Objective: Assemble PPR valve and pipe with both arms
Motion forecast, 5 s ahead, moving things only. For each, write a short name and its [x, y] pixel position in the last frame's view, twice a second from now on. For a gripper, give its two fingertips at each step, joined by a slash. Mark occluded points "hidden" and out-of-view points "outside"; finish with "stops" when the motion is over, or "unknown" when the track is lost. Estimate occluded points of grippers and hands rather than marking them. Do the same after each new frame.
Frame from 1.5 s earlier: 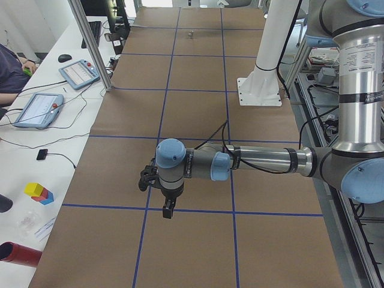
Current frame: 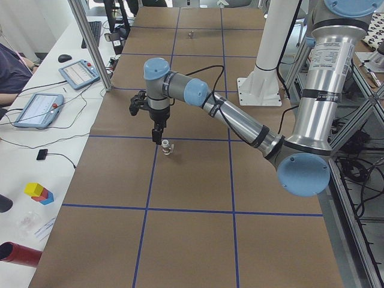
white PPR valve: [167, 148] [167, 148] [167, 148] [167, 148] [167, 148] [167, 148] [167, 145] [165, 135] [165, 124] [178, 100] [182, 90]
robot's left gripper: [162, 138]/[166, 123] [169, 132]/[172, 119] [166, 141]/[169, 128] [165, 146]/[168, 133] [165, 147]/[167, 135] [164, 150]/[167, 137] [165, 149]/[166, 141] [166, 145]/[167, 138] [163, 123]/[164, 117] [174, 99]/[174, 94] [183, 83]/[183, 78]

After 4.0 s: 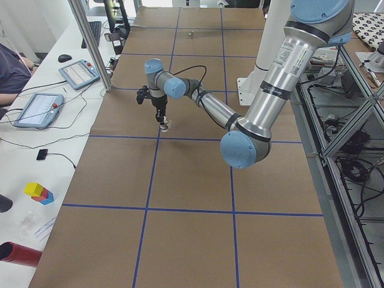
white PPR valve: [164, 125] [177, 101] [182, 90] [182, 87] stops
robot's left gripper: [163, 124]/[164, 119] [173, 100]/[173, 95] [183, 83]/[183, 79] [182, 78]/[183, 74] [182, 80]/[182, 76] [181, 81]/[182, 77] [182, 82]/[182, 78] [182, 83]/[183, 79] [182, 84]/[183, 80] [182, 85]/[183, 77] [180, 83]/[181, 74]

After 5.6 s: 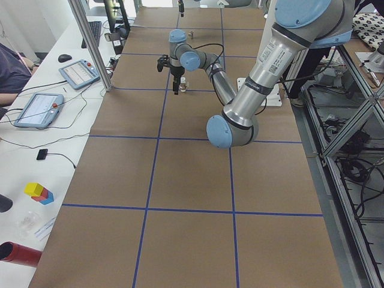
small metal pipe fitting: [191, 34] [191, 34] [191, 34] [191, 34] [191, 34] [191, 34] [190, 33] [181, 30] [175, 32] [177, 46] [179, 59]
robot's left gripper: [176, 97]/[179, 86] [177, 107]/[180, 96] [177, 117]/[181, 105] [177, 117]/[181, 106] [177, 117]/[181, 106] [177, 118]/[181, 107] [177, 117]/[181, 106] [176, 122]/[181, 112] [167, 144]/[177, 134] [167, 155]/[176, 144] [167, 159]/[176, 148]
robot's right gripper: [182, 20]/[180, 15] [187, 28]/[185, 23] [190, 34]/[187, 29] [191, 36]/[189, 31] [190, 36]/[189, 34] [191, 36]/[190, 34] [190, 36]/[189, 34] [182, 33]/[182, 31] [171, 29]/[171, 28] [170, 43]/[172, 41] [175, 62]/[177, 59]

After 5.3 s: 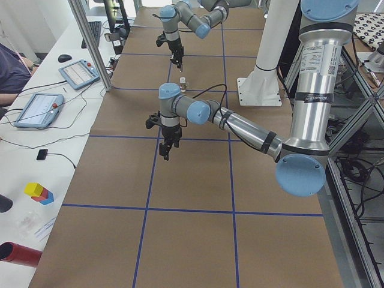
robot's right gripper: [178, 68]/[180, 66] [180, 73]/[181, 70] [180, 74]/[182, 71] stops

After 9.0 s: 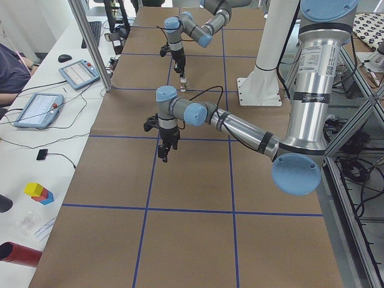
robot's left gripper: [165, 162]/[175, 150] [165, 162]/[175, 150] [166, 162]/[175, 150] [165, 161]/[175, 150] [165, 162]/[175, 150] [165, 162]/[175, 150] [163, 160]/[173, 149] [160, 162]/[170, 148] [157, 185]/[167, 168] [162, 194]/[170, 176] [164, 207]/[170, 187]
robot's right gripper: [181, 77]/[183, 75] [181, 78]/[182, 76] [181, 78]/[182, 76] [181, 78]/[182, 76] [180, 79]/[183, 75] [178, 75]/[182, 69] [170, 46]/[176, 41] [171, 19]/[172, 13] [178, 6]/[176, 1] [183, 7]/[182, 2] [185, 7]/[184, 3]

